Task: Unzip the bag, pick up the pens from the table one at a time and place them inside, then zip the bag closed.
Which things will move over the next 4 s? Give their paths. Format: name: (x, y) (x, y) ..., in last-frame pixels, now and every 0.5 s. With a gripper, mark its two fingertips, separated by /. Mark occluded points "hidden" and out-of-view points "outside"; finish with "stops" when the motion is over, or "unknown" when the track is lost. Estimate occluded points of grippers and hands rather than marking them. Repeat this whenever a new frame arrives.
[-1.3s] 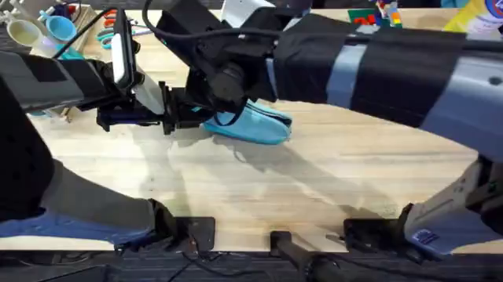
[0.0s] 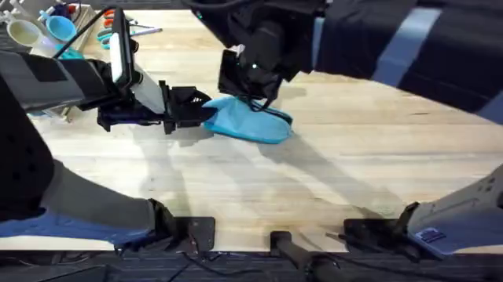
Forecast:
robot's left gripper: (216, 106)/(216, 107) (217, 107)/(217, 107) (218, 107)/(218, 107) (219, 107)/(219, 108) (220, 108)/(220, 109) (217, 108)/(217, 108) (212, 92)/(220, 121) (209, 85)/(218, 118) (168, 49)/(194, 83)
robot's right gripper: (240, 92)/(240, 92) (278, 92)/(278, 92) (301, 94)/(301, 94) (314, 104)/(314, 104) (315, 114)/(315, 114) (322, 74)/(366, 82) (323, 68)/(372, 70) (311, 67)/(358, 51) (345, 60)/(401, 31)

